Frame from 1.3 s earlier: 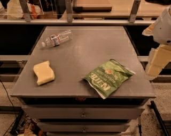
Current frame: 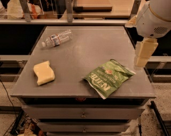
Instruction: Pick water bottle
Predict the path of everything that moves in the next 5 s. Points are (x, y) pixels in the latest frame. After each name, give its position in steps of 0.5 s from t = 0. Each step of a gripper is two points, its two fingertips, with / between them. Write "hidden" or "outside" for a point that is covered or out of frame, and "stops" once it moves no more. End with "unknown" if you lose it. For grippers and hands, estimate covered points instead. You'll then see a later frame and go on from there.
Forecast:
robot gripper: (137, 69)/(126, 26) (128, 63)/(115, 21) (120, 59)/(103, 17) (108, 53)/(84, 13) (100, 49)/(73, 12) (94, 48)/(67, 15) (89, 46)/(61, 18) (83, 44)/(58, 16) (76, 41)/(53, 16) (72, 43)/(48, 19) (68, 44)/(44, 22)

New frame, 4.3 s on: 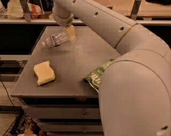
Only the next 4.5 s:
clear plastic water bottle: (58, 39) (58, 39) (58, 39) (58, 39) (58, 39) (58, 39) (58, 39) (59, 33) (60, 27) (61, 22)
robot gripper: (73, 42)/(50, 18) (69, 44)/(46, 21) (67, 45)/(44, 23) (66, 47)/(43, 26) (64, 47)/(45, 29) (62, 45)/(48, 33) (60, 44)/(51, 36) (62, 38)/(52, 30) (63, 33)/(53, 25) (63, 28)/(54, 20)

